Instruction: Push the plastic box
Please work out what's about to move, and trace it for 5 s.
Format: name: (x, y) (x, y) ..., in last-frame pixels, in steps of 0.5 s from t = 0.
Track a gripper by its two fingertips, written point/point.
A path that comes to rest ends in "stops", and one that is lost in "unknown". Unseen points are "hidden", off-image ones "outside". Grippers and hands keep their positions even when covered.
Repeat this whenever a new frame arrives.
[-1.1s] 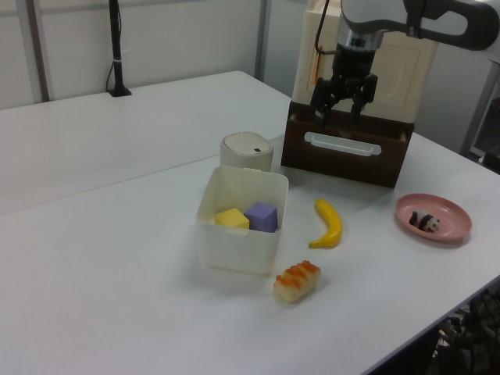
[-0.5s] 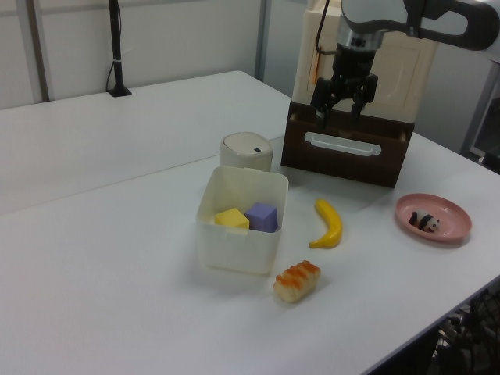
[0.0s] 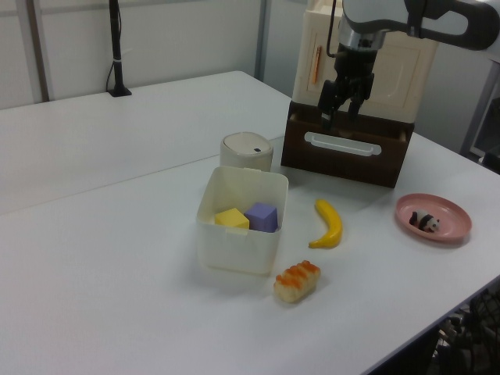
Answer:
white plastic box: (242, 220) (242, 220) (242, 220) (242, 220) (242, 220) (241, 220) (233, 219) (213, 218) (196, 217) (181, 216) (171, 216)
gripper: (351, 120)/(327, 129) (342, 133)/(332, 146) (322, 154)/(318, 172) (315, 171)/(313, 191) (309, 187)/(309, 207) (297, 194)/(298, 215) (282, 197)/(283, 219) (263, 200)/(263, 223) (248, 191)/(248, 215) (226, 185)/(226, 211) (223, 172)/(222, 198)

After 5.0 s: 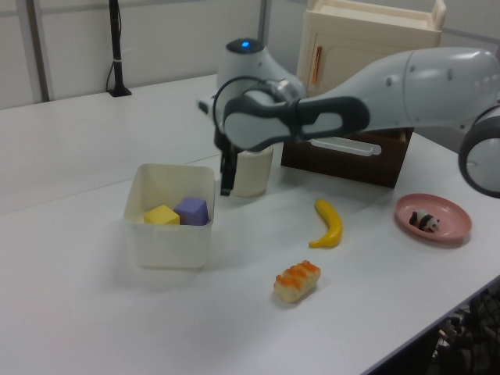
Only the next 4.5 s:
gripper: (226, 169)/(225, 194) (283, 139)/(273, 160) (316, 136)/(287, 145) (336, 131)/(303, 135) (336, 137)/(303, 141) (340, 136)/(307, 139) stops

